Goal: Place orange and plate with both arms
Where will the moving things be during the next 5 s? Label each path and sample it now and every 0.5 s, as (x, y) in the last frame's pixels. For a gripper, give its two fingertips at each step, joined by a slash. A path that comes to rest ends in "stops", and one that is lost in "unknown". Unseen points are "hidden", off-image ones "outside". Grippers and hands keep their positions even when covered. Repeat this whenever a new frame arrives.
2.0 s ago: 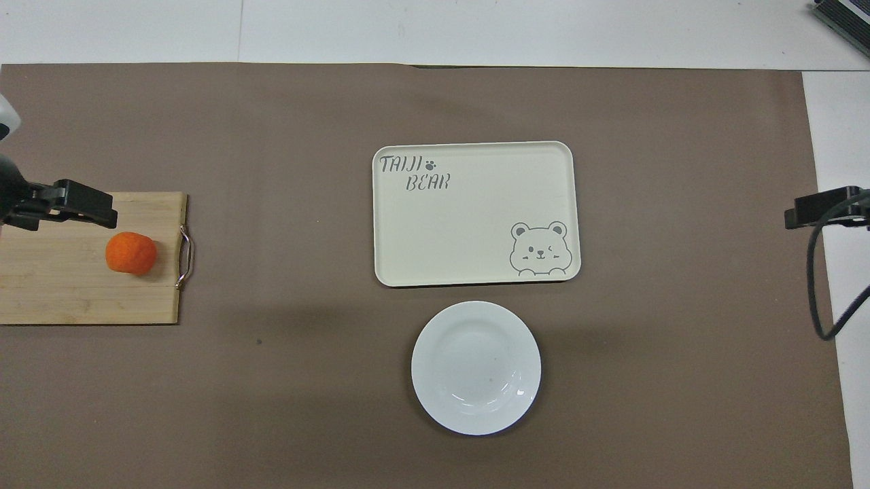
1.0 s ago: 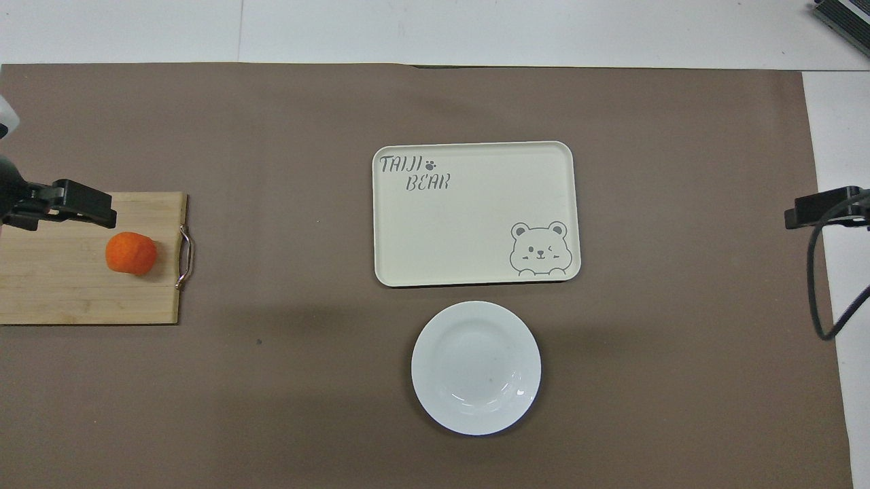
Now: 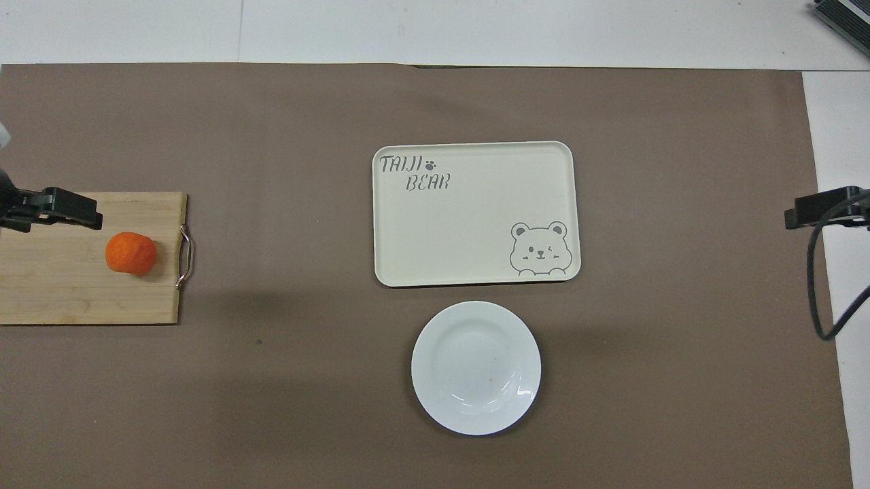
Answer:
orange: (130, 253) (130, 253) (130, 253) (130, 253) (130, 253) (130, 253) (127, 252) (119, 244) (128, 233) (118, 230) (95, 229)
robot's left gripper: (94, 221)/(27, 224) (105, 224)/(43, 227) (116, 230)/(58, 234) (132, 236)/(79, 241) (144, 245)/(94, 250) (153, 253)/(107, 258) (150, 251)/(110, 255) (137, 234)/(95, 239) (158, 230)/(110, 235) (150, 232)/(98, 237) (120, 232)/(63, 236)

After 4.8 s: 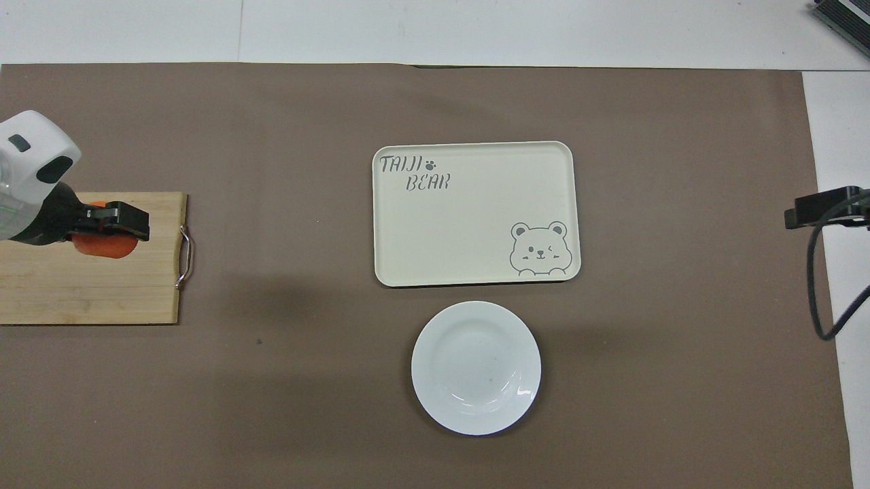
orange: (105, 230) (81, 229) (69, 234) (117, 239) (206, 264) (284, 297) hidden hidden hidden hidden hidden
robot's left gripper: (131, 231)/(77, 235) (108, 236)/(50, 240) (109, 239)/(50, 241) (155, 245)/(96, 242) (245, 275)/(189, 260) (312, 309)/(259, 283) (382, 340)/(335, 306) (444, 342)/(405, 308) (469, 362)/(437, 328) (484, 369)/(457, 337) (493, 374)/(462, 335)

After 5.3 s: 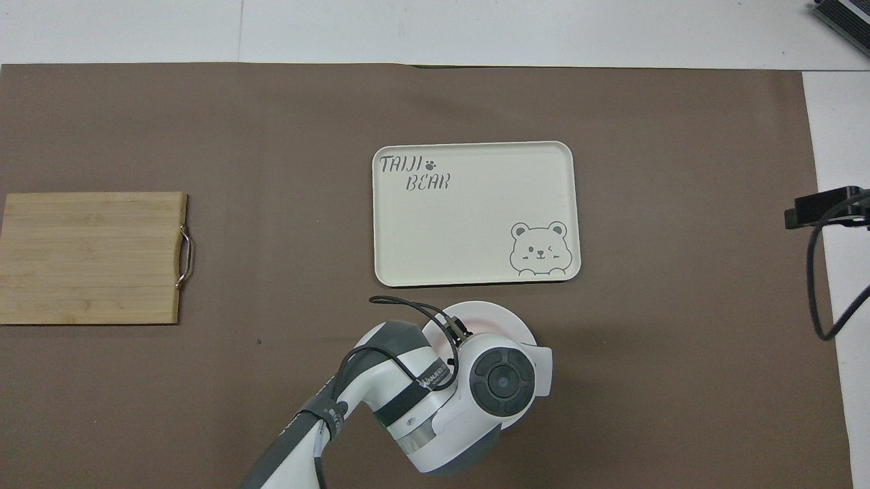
orange: hidden (489, 368) (489, 368) (489, 368) (489, 368) (489, 368) (489, 368) (489, 366) (487, 362) (480, 305) (507, 285)
white plate: (476, 368) (476, 368) (476, 368) (476, 368) (476, 368) (476, 368) (476, 368) (475, 367) (474, 366) (486, 331) (489, 290)
robot's left gripper: (490, 369)/(457, 330) (449, 350)/(405, 309) (374, 315)/(316, 279) (258, 250)/(191, 231) (162, 218)/(89, 212) (94, 220)/(18, 224) (69, 233)/outside stops
robot's right gripper: (869, 221)/(793, 219) (869, 226)/(794, 224) (787, 251)/(726, 248) (655, 284)/(618, 278) (569, 319)/(542, 311) (551, 349)/(528, 342) (542, 365)/(520, 359) (529, 366)/(521, 364) (525, 358)/(524, 358) (537, 328)/(536, 328) (543, 293)/(542, 292)

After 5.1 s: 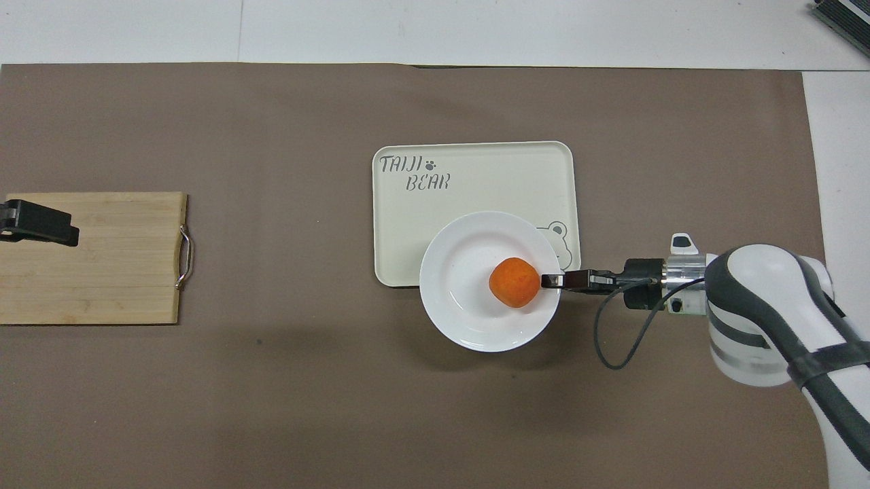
orange: (514, 283) (496, 200) (469, 173) (464, 186) (467, 191) (486, 201) (498, 214) stops
white plate: (489, 281) (489, 213) (482, 200) (478, 213) (476, 217) stops
robot's right gripper: (543, 280)/(543, 279) (544, 210)/(543, 209) (532, 203)/(531, 202) (529, 211)/(528, 210) (525, 218)/(522, 216) (559, 217)/(537, 209) (640, 203)/(602, 200) (700, 203)/(649, 199) (761, 208)/(699, 204) (841, 222)/(766, 220) (865, 252)/(786, 251)

